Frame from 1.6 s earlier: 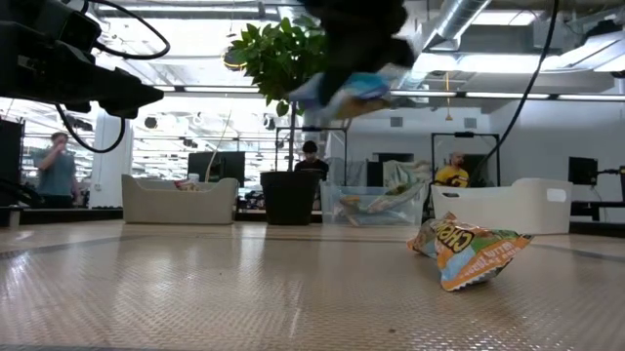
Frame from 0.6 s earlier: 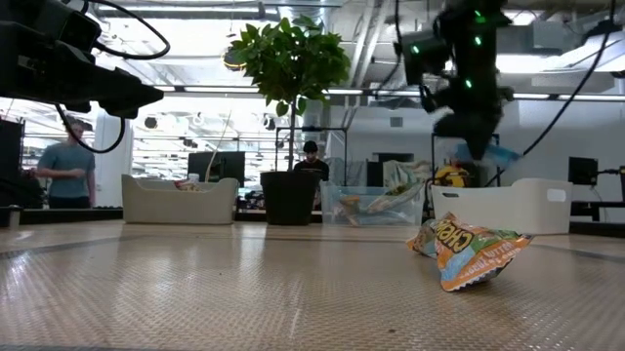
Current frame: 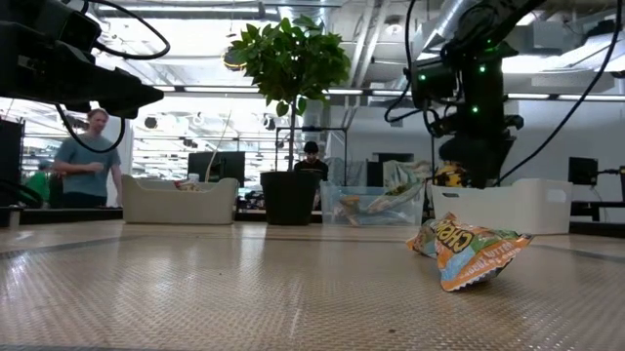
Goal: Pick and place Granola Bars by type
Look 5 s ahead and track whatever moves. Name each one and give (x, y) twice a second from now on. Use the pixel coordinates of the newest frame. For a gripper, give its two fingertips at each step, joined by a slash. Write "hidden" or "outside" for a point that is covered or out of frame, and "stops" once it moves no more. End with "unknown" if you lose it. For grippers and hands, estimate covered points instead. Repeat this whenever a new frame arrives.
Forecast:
orange and green Chewy granola bar: (469, 251) (469, 251) (469, 251) (469, 251) (470, 248) (449, 222) (334, 117) (346, 122) (369, 173) (366, 203) (361, 206)
robot's right gripper: (481, 186)/(491, 177) (419, 137)/(438, 148) (439, 114)/(402, 115) (471, 199)/(399, 166) (469, 254)/(392, 222) (468, 255)/(444, 247) (341, 155)/(336, 151) (350, 110)/(351, 108) (375, 170)/(375, 167) (371, 174)/(376, 162) (416, 99)/(406, 105)

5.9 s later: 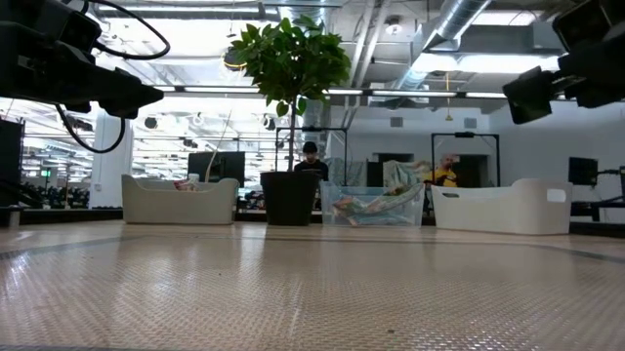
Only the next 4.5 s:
robot's left gripper: (162, 96)/(141, 89) (162, 96)/(141, 88) (162, 96)/(141, 89) (162, 96)/(141, 89) (162, 96)/(141, 88) (160, 82)/(140, 73) stops
robot's right gripper: (554, 66)/(503, 90) (537, 83)/(495, 98) (509, 89)/(482, 99) stops

